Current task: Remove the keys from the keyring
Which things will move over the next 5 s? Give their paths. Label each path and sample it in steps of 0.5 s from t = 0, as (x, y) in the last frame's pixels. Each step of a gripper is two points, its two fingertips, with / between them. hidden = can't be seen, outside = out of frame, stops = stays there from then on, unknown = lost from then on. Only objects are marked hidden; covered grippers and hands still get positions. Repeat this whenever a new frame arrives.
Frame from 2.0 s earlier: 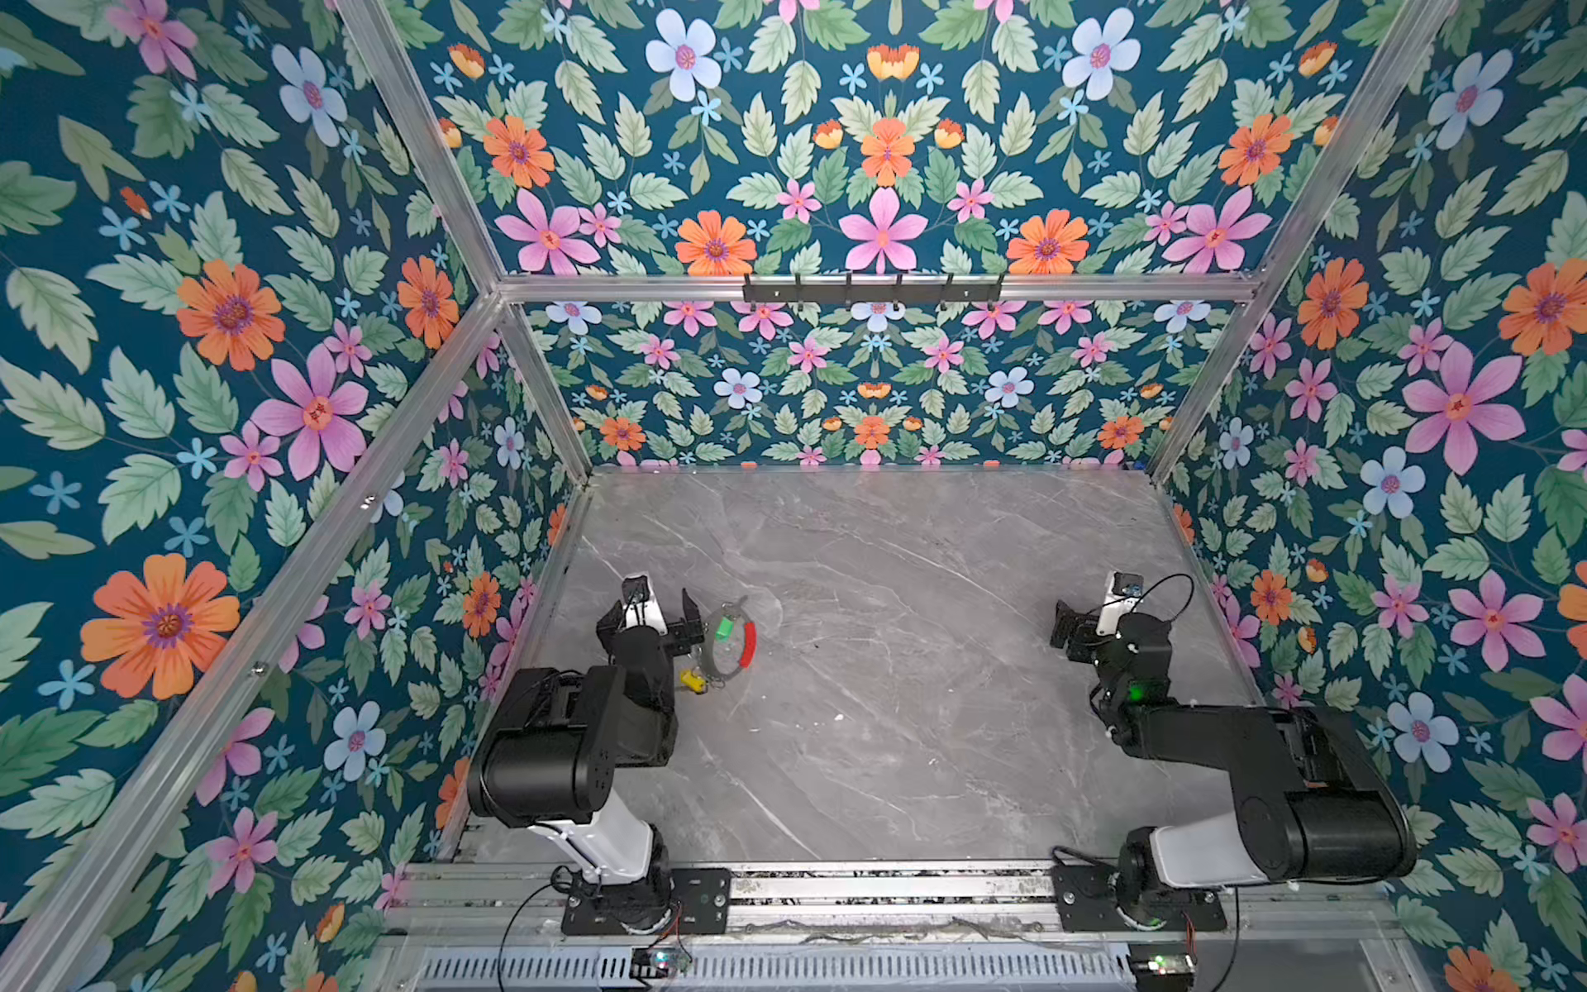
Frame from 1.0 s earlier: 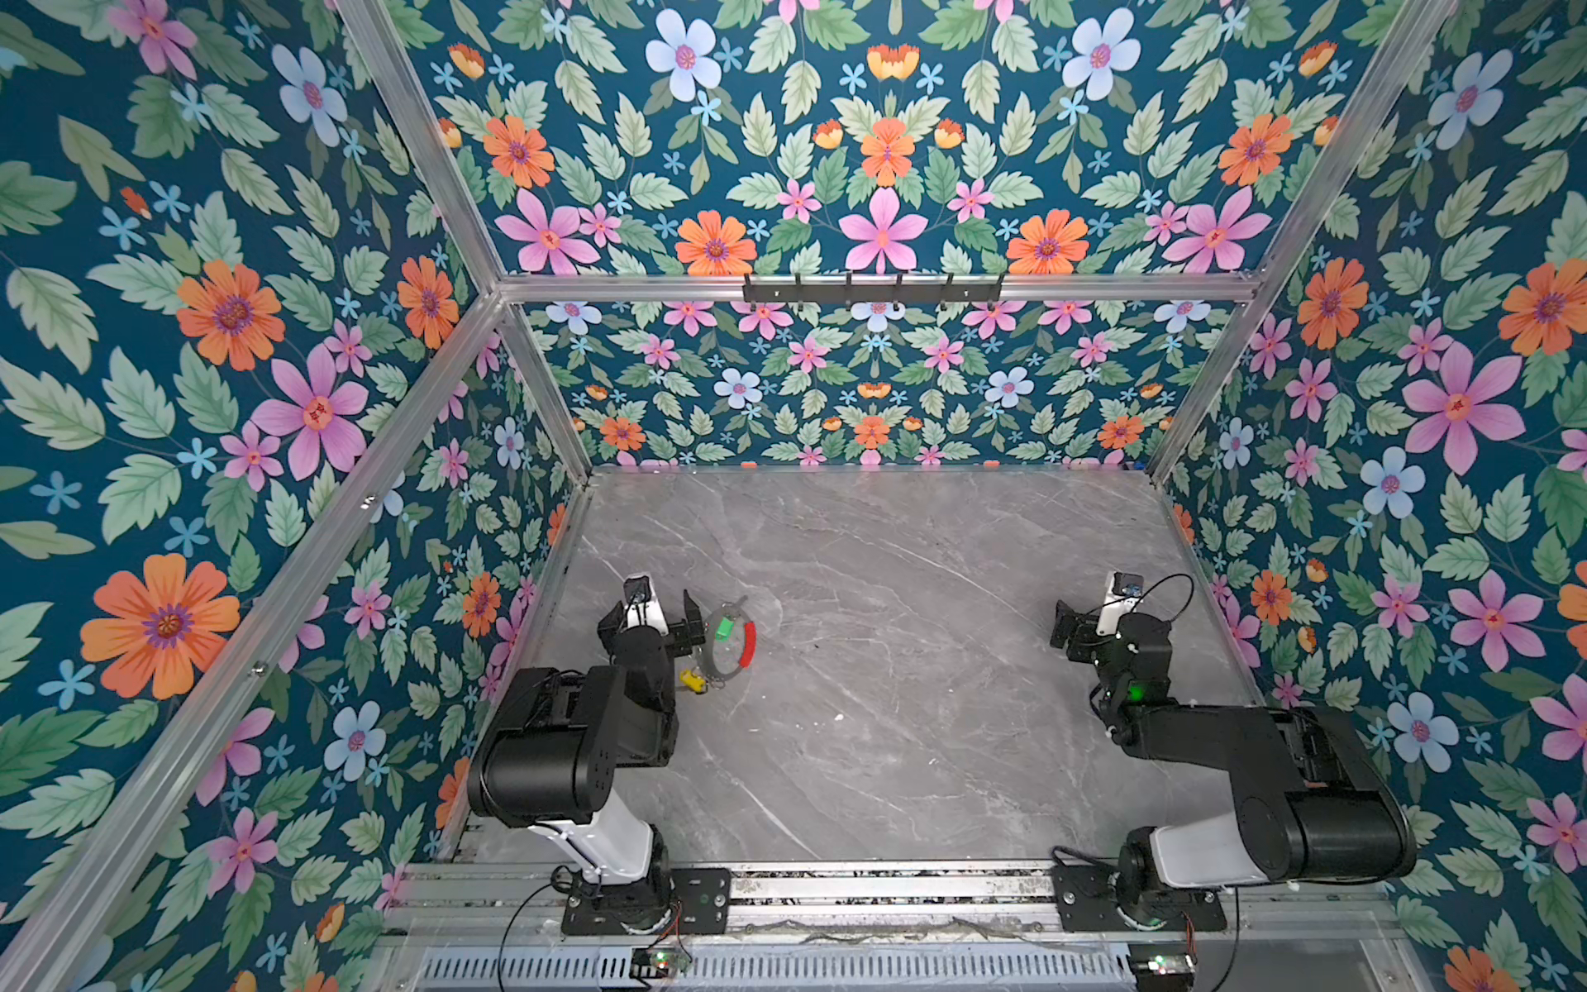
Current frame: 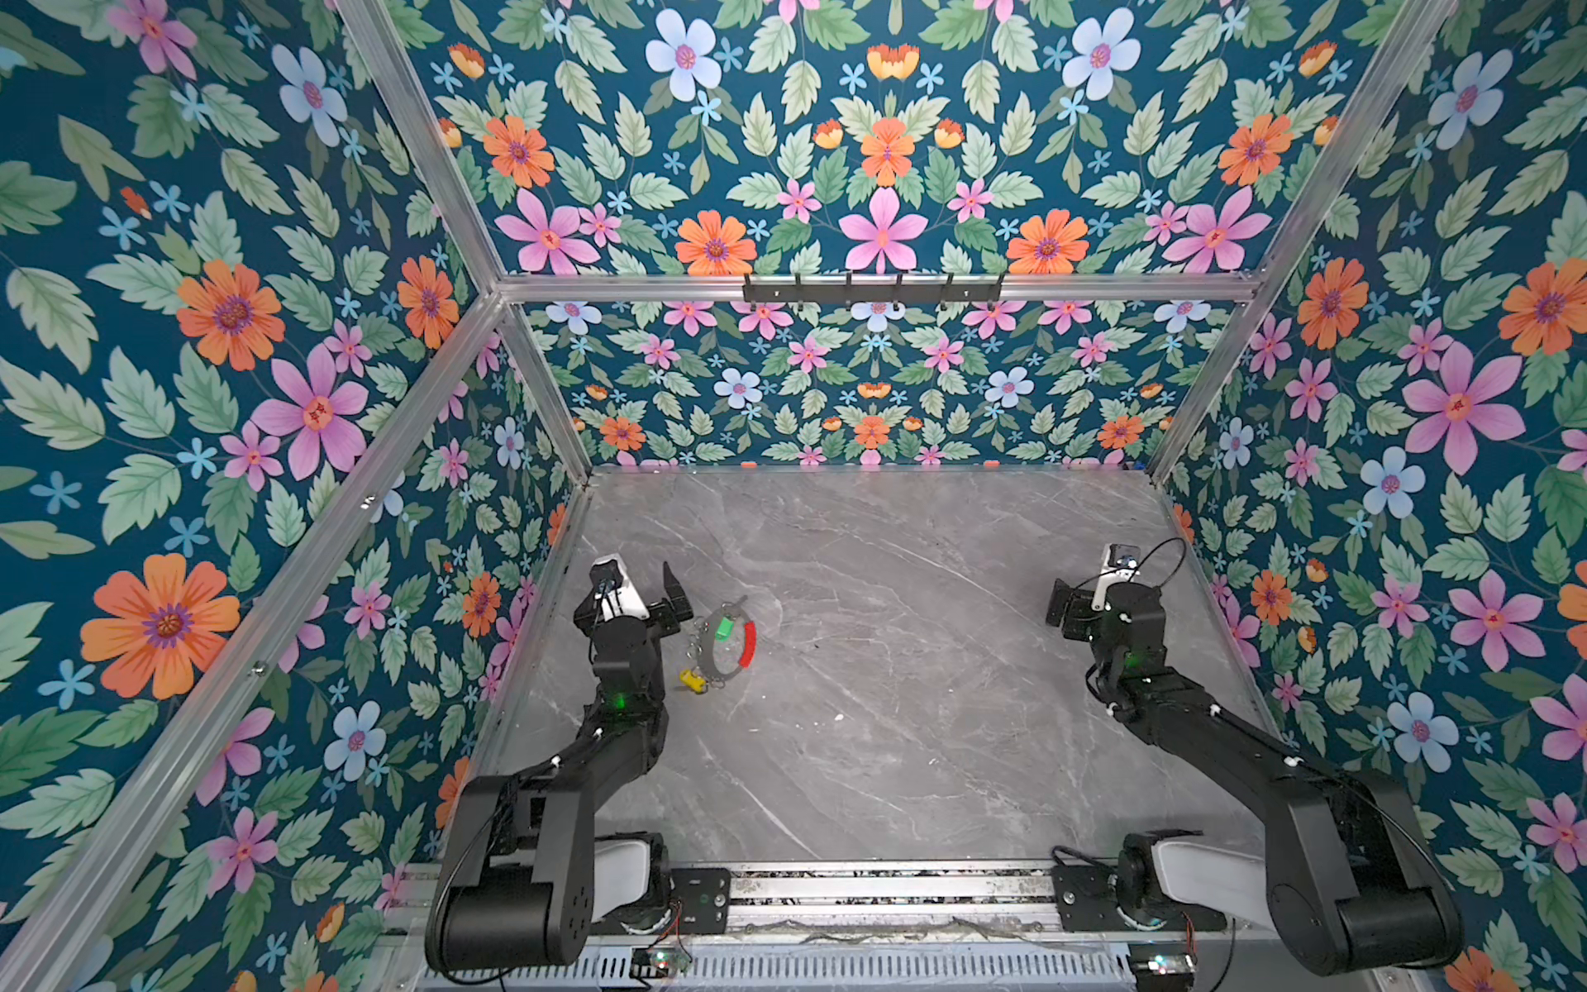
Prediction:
large metal keyring with red grip: (729, 642) (729, 642) (729, 642) (729, 642) (731, 642) (737, 638) (766, 633) (800, 628) (833, 622) (831, 632) (833, 637)
key with yellow tag: (692, 682) (692, 682) (692, 682) (692, 682) (694, 682) (708, 682) (736, 681) (766, 680) (796, 680) (791, 665) (786, 670)
key with green tag: (724, 627) (724, 627) (724, 627) (724, 627) (728, 627) (733, 623) (777, 617) (831, 610) (885, 603) (860, 620) (856, 625)
robot's left gripper: (597, 584)/(661, 565) (594, 603)/(633, 558) (651, 600)/(680, 574) (683, 634)/(700, 618) (688, 642)/(699, 631) (700, 636)/(701, 636) (722, 619)/(723, 619) (780, 598)/(781, 598) (792, 601)/(792, 601) stops
robot's right gripper: (1060, 583)/(1123, 592) (1033, 579)/(1087, 595) (1087, 595)/(1129, 637) (1048, 593)/(1084, 618) (1041, 595)/(1076, 619) (1020, 599)/(1054, 619) (959, 614)/(989, 625) (883, 631)/(912, 630) (844, 649)/(866, 639) (840, 636)/(856, 626) (850, 625)/(859, 617)

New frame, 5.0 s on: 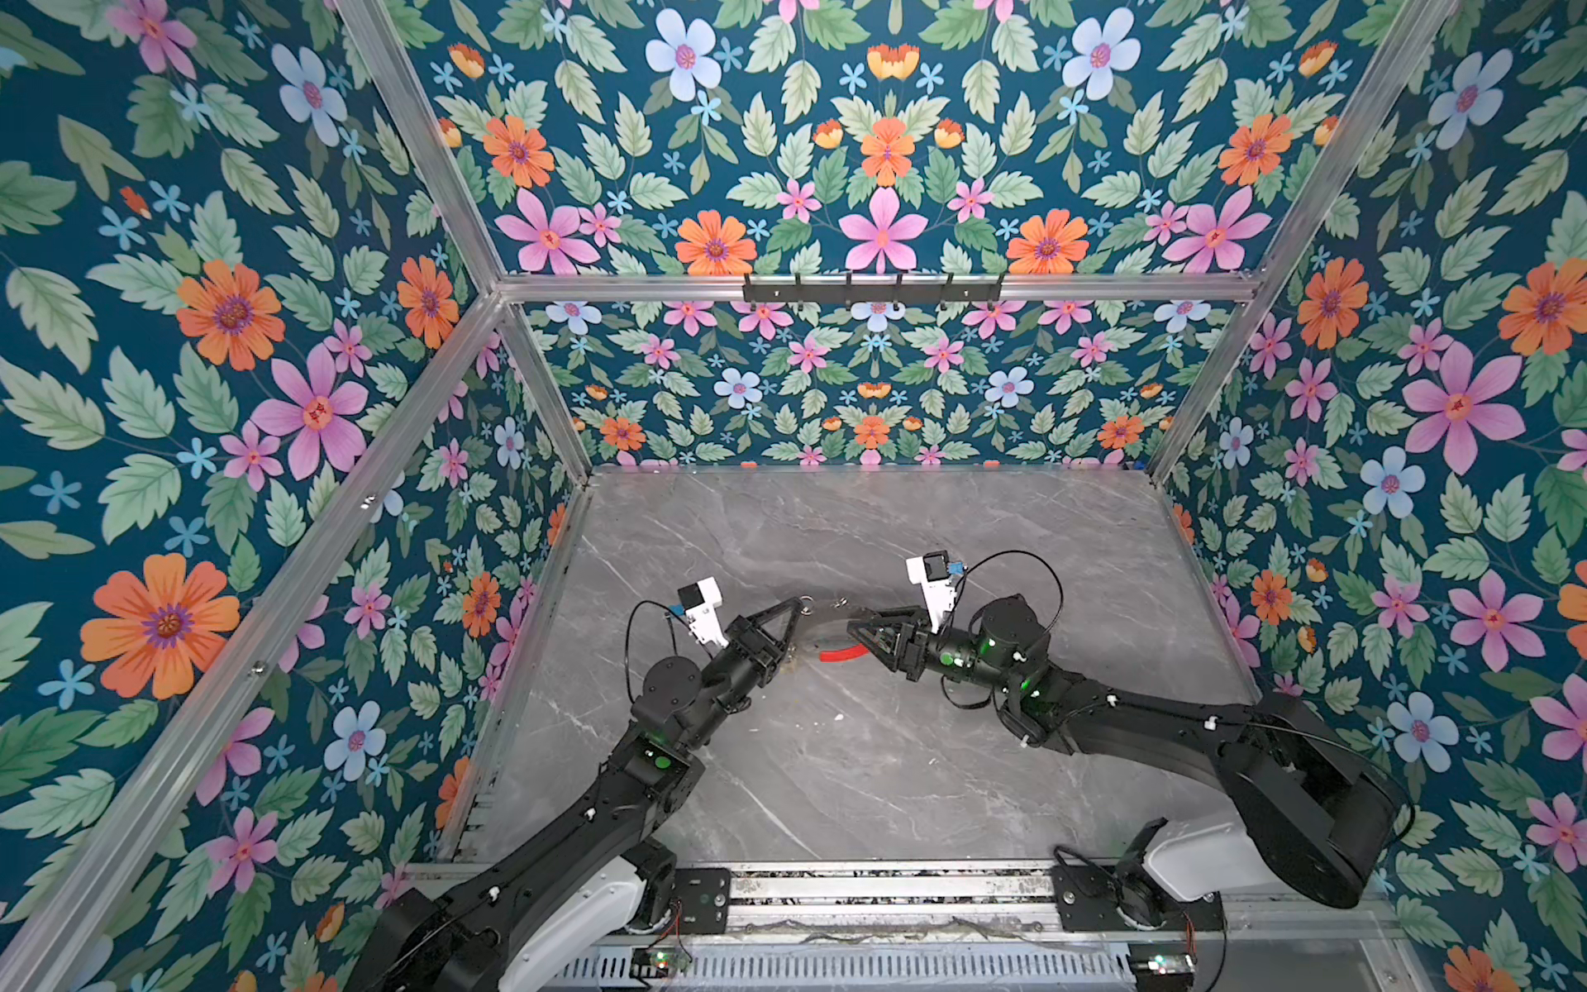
large metal keyring with red grip: (833, 637) (836, 640) (850, 666) (865, 692) (868, 690) (864, 685) (856, 668) (840, 630) (828, 596) stops
key with yellow tag: (786, 670) (784, 692) (808, 722) (833, 753) (834, 761) (831, 753) (824, 738) (824, 700) (824, 668) (836, 662) (843, 657)
key with green tag: (856, 625) (875, 635) (888, 653) (900, 671) (903, 670) (899, 664) (884, 644) (854, 601) (832, 568) stops
robot's left gripper: (797, 601)/(797, 601) (801, 603)/(801, 602) (802, 608)/(817, 604) (827, 635)/(845, 641) (840, 655)/(851, 666) (846, 662)/(849, 667) (844, 656)/(844, 656) (819, 614)/(819, 614) (804, 583)/(805, 583) stops
robot's right gripper: (850, 625)/(859, 617) (858, 629)/(858, 629) (878, 635)/(878, 635) (888, 676)/(888, 676) (884, 670)/(884, 670) (879, 663)/(879, 663) (882, 651)/(883, 644) (927, 603)/(947, 591) (873, 672)/(892, 648) (847, 659)/(867, 639) (842, 652)/(859, 636)

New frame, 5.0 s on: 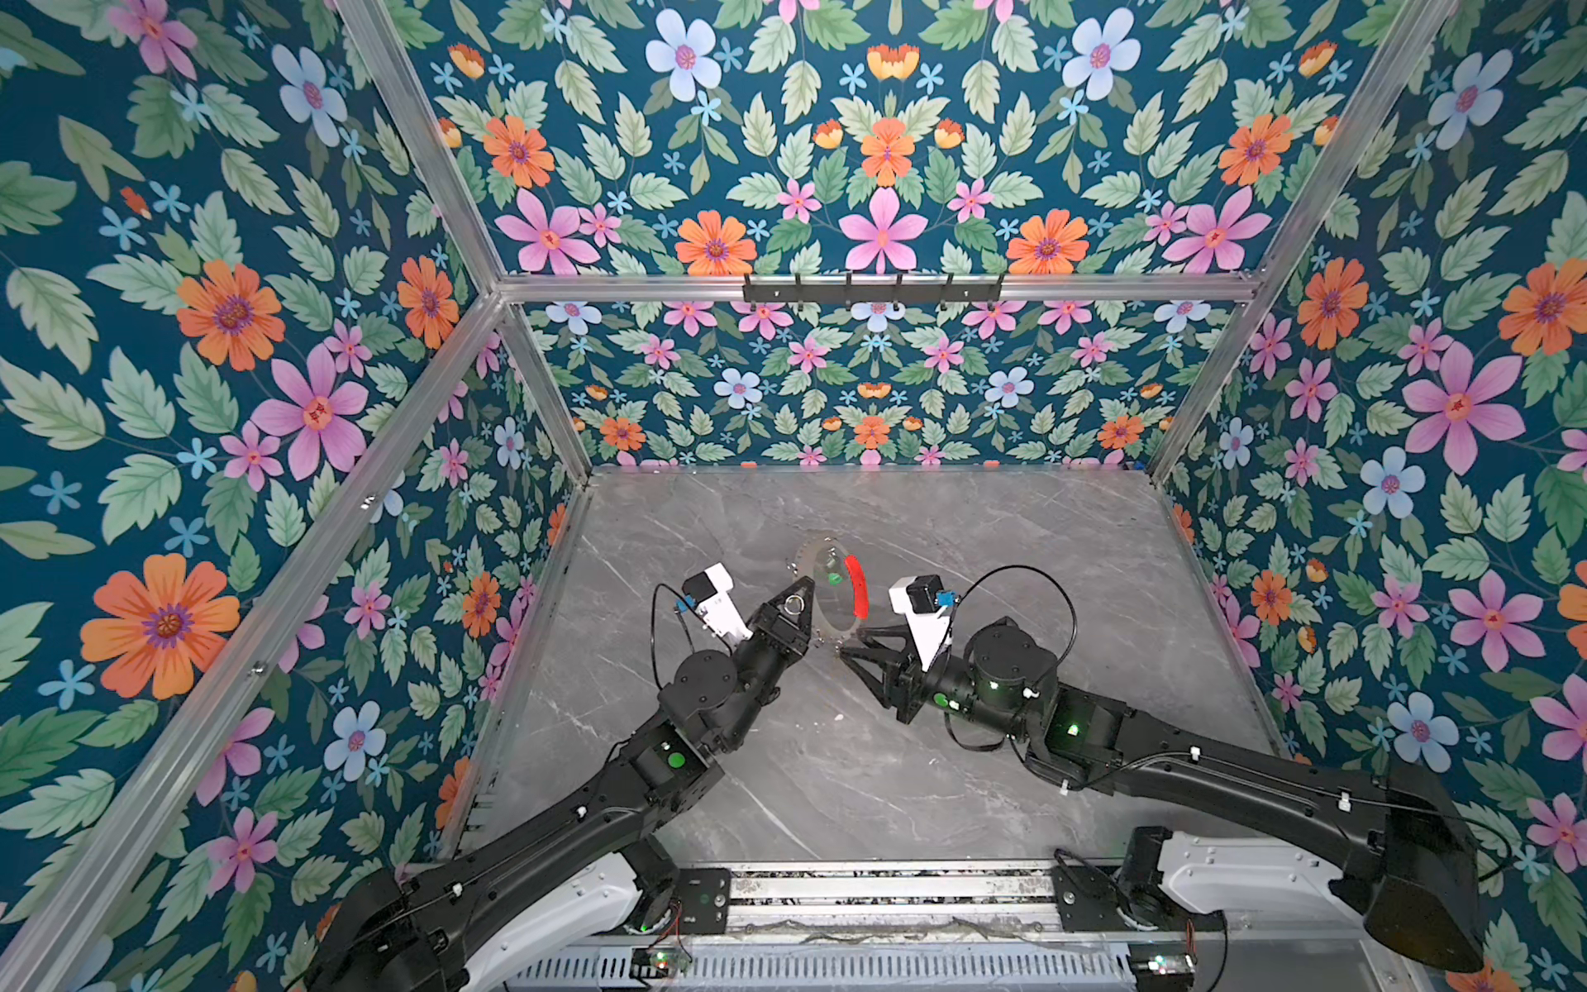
key with green tag: (831, 560) (823, 560) (819, 560) (816, 559) (815, 562) (817, 572) (810, 583) (803, 593) (818, 563) stops
robot's left gripper: (809, 580)/(809, 580) (804, 580)/(804, 580) (803, 581)/(803, 581) (802, 582)/(802, 582) (799, 584)/(799, 583) (799, 591)/(803, 587) (800, 611)/(809, 601) stops
robot's right gripper: (842, 652)/(859, 636) (835, 660)/(854, 644) (831, 651)/(842, 642) (832, 649)/(835, 646) (835, 651)/(836, 651) (846, 642)/(847, 642) (857, 624)/(858, 623) (857, 634)/(858, 634) (854, 649)/(855, 648) stops

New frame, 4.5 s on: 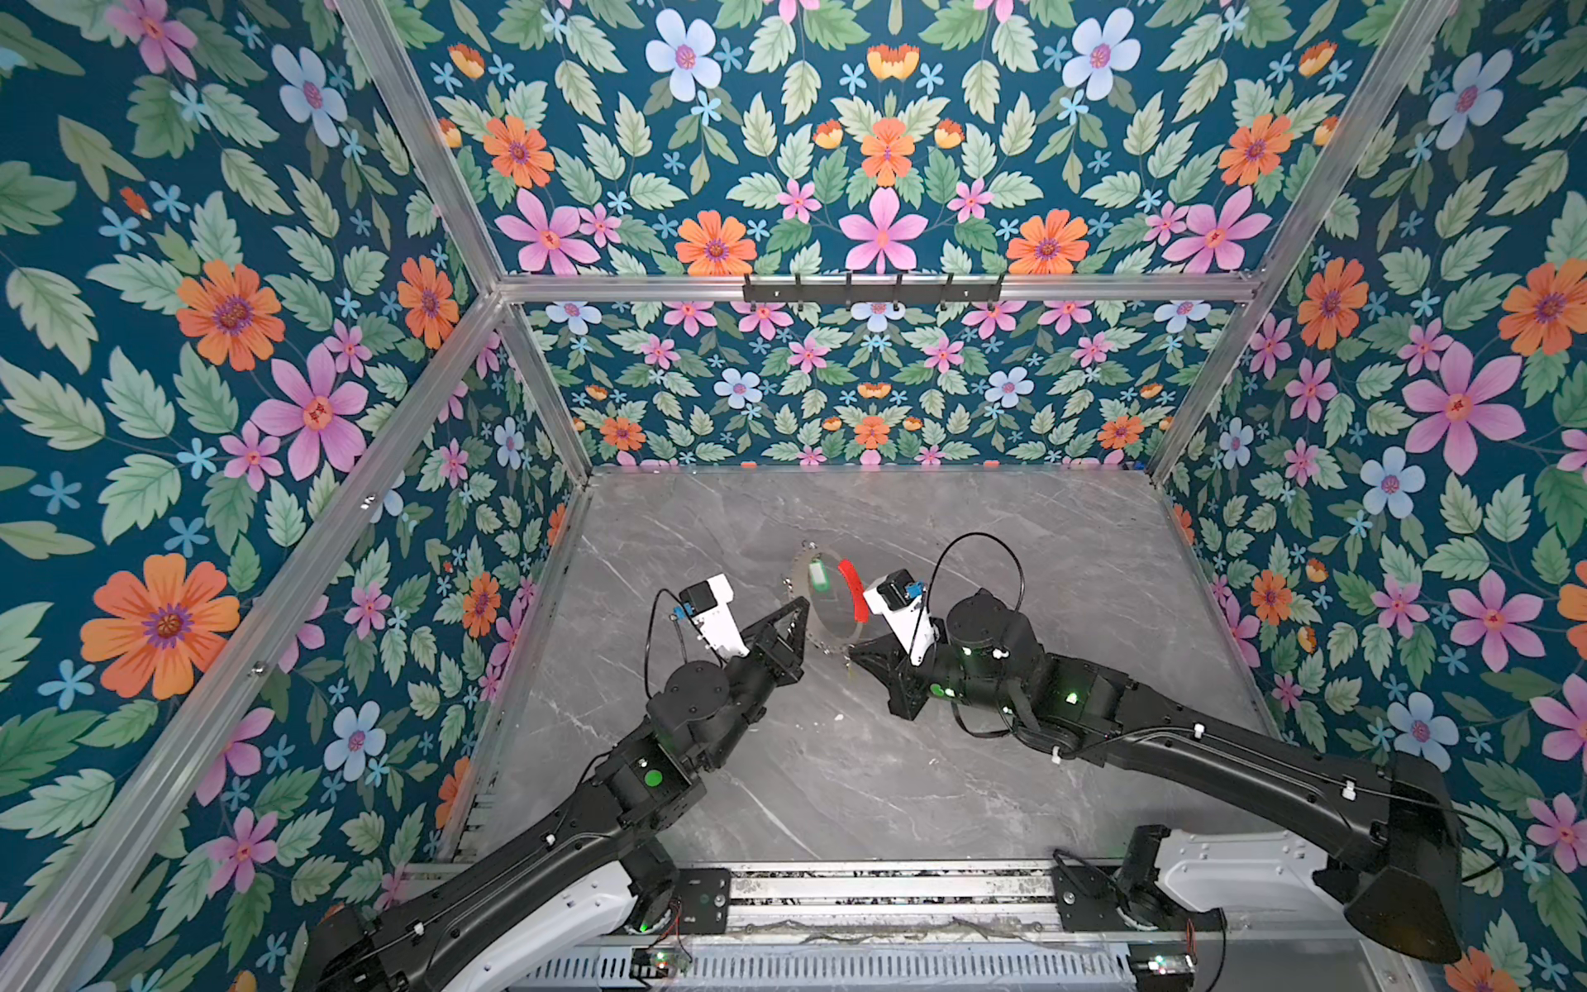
large metal keyring with red grip: (831, 598) (830, 597) (829, 596) (834, 618) (865, 638) (899, 685) (901, 709) (887, 701) (873, 692) (865, 685) (857, 678)
key with yellow tag: (856, 660) (856, 656) (856, 651) (861, 645) (883, 635) (903, 657) (903, 681) (895, 693) (888, 704) (880, 695) (872, 687)
key with green tag: (816, 573) (814, 571) (812, 569) (814, 613) (843, 651) (927, 736) (945, 773) (899, 747) (853, 722) (847, 719) (841, 716)
robot's left gripper: (802, 602)/(804, 601) (802, 604)/(804, 603) (797, 602)/(799, 601) (795, 611)/(805, 604) (797, 628)/(815, 623) (852, 647)/(865, 665) (872, 659)/(878, 672) (880, 665)/(882, 669) (886, 670)/(887, 671) (880, 668)/(880, 669) (864, 653)/(865, 654)
robot's right gripper: (854, 651)/(854, 650) (847, 652)/(847, 652) (847, 640)/(848, 640) (851, 634)/(852, 633) (877, 613)/(877, 612) (886, 640)/(886, 639) (888, 656)/(888, 655) (889, 660)/(889, 659) (890, 660)/(890, 659) (908, 656)/(912, 625) (884, 655)/(889, 632)

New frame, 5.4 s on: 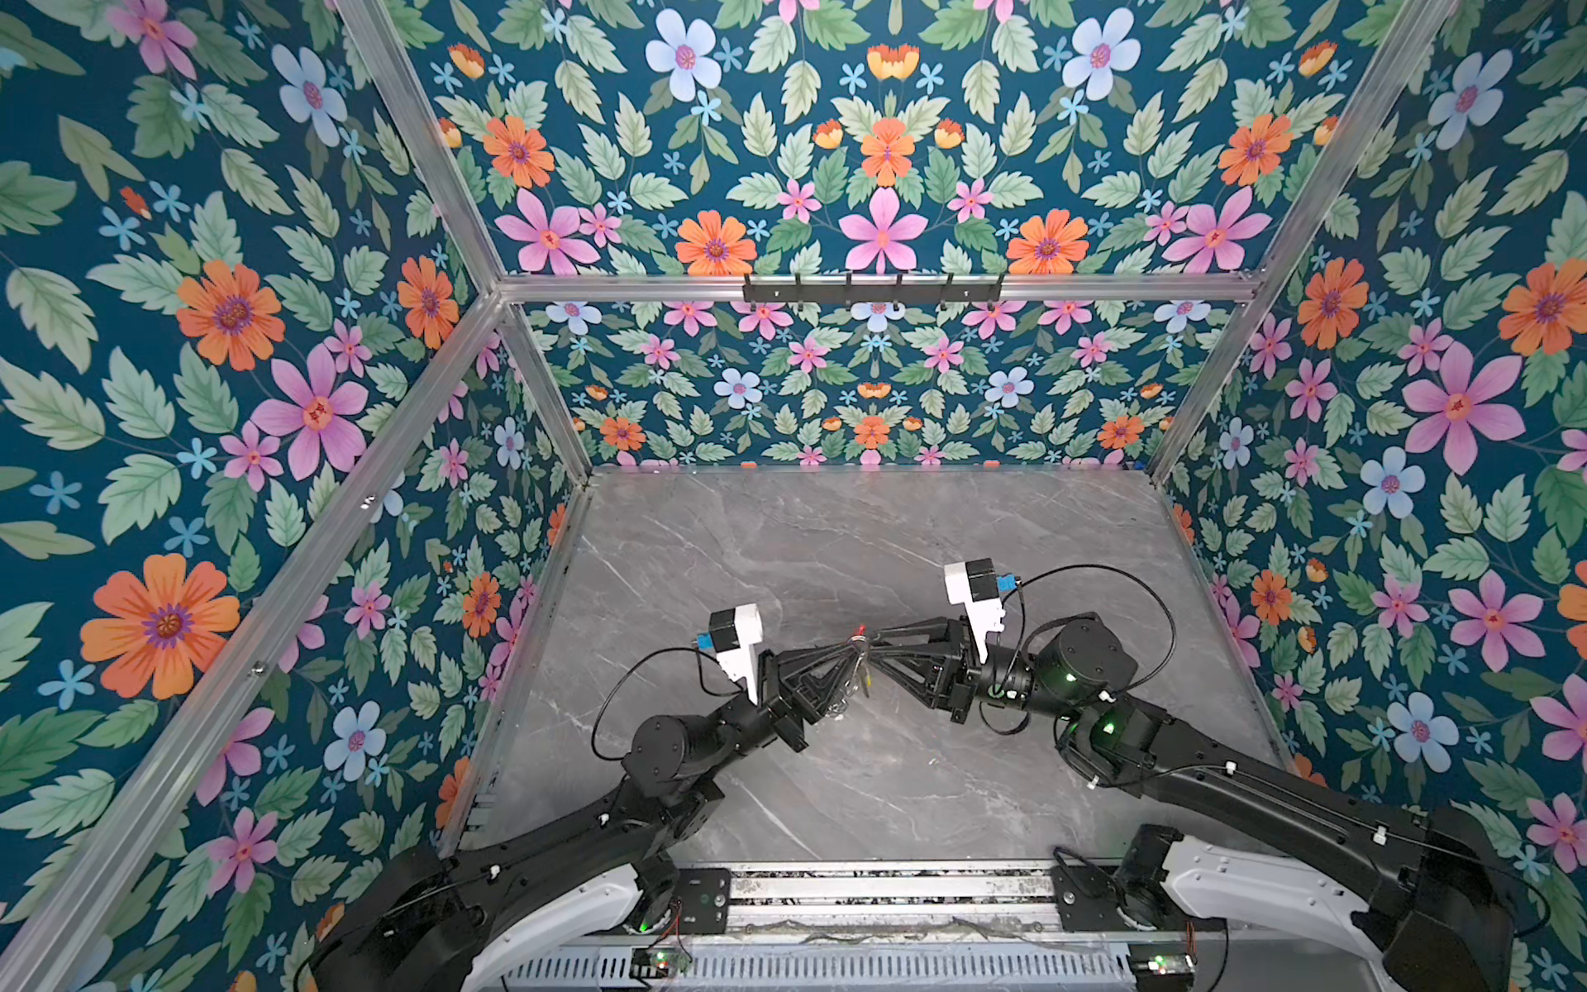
large metal keyring with red grip: (850, 672) (849, 670) (873, 692) (875, 682) (882, 718) (890, 724) (888, 722) (870, 694) (860, 678) stops
key with yellow tag: (865, 680) (862, 676) (868, 677) (880, 677) (887, 706) (895, 714) (893, 714) (878, 697) (869, 674) stops
key with green tag: (836, 714) (830, 712) (903, 734) (856, 714) (876, 756) (890, 756) (888, 754) (850, 732) (835, 721) (855, 717) (864, 714)
robot's left gripper: (854, 646)/(854, 646) (852, 645)/(852, 645) (847, 640)/(850, 654) (846, 642)/(854, 667) (874, 667)/(882, 686) (881, 684)/(883, 689) (886, 691)/(886, 691) (875, 665)/(875, 666) (858, 633)/(858, 633) stops
robot's right gripper: (870, 652)/(872, 637) (862, 648)/(863, 640) (868, 646)/(868, 645) (887, 654)/(888, 653) (888, 684)/(889, 683) (890, 689)/(891, 688) (891, 690)/(891, 689) (900, 659)/(906, 635) (872, 638)/(876, 619) (874, 633)/(876, 617) (866, 633)/(866, 629)

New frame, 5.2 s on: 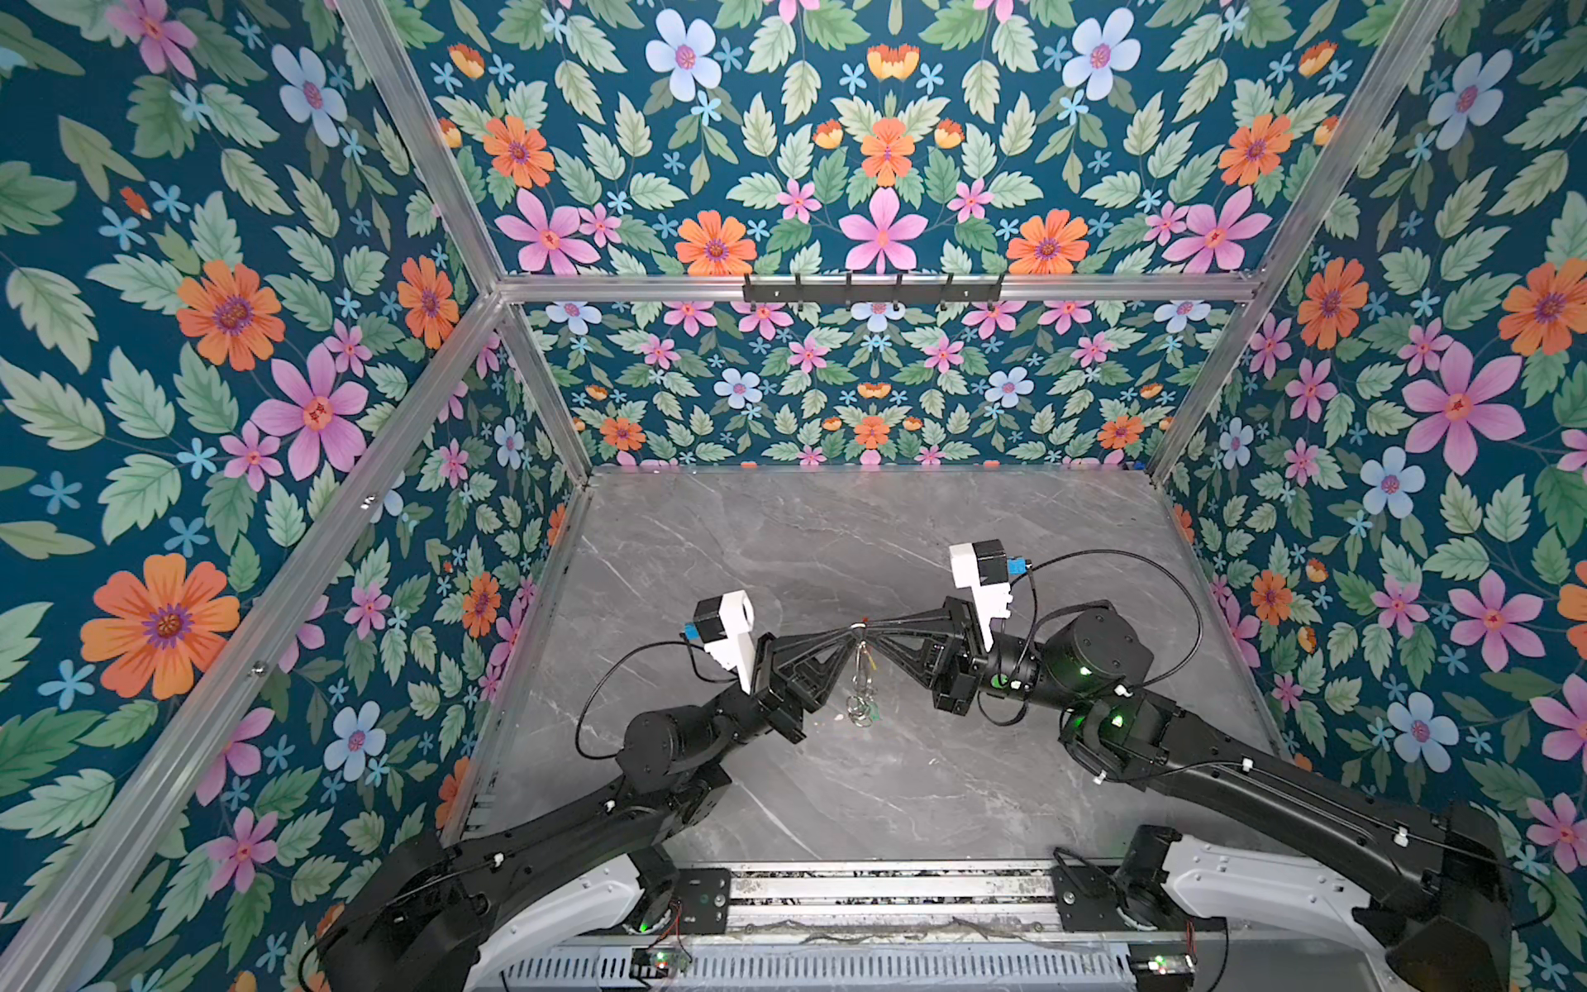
large metal keyring with red grip: (860, 675) (867, 687) (885, 703) (878, 715) (871, 719) (882, 711) (881, 685) (865, 671) (863, 669) (866, 680) (880, 694)
key with yellow tag: (865, 665) (875, 677) (889, 694) (886, 711) (881, 717) (885, 710) (881, 676) (872, 662) (867, 662) (869, 665) (885, 677)
key with green tag: (858, 712) (861, 728) (891, 737) (864, 750) (859, 754) (891, 750) (884, 718) (868, 710) (861, 705) (878, 722) (890, 734)
robot's left gripper: (851, 630)/(851, 631) (838, 627)/(840, 656) (856, 652)/(863, 673) (874, 670)/(879, 684) (880, 683)/(881, 689) (879, 684)/(880, 684) (865, 648)/(865, 649) (855, 630)/(856, 630) (852, 627)/(852, 628) (851, 626)/(851, 627) (840, 626)/(844, 652)
robot's right gripper: (865, 632)/(865, 631) (878, 642)/(879, 641) (888, 668)/(888, 666) (889, 682)/(890, 681) (888, 682)/(889, 681) (887, 683)/(889, 675) (890, 639)/(896, 620) (878, 630)/(880, 614) (871, 631)/(872, 622) (868, 627)/(868, 625) (883, 643)/(883, 642)

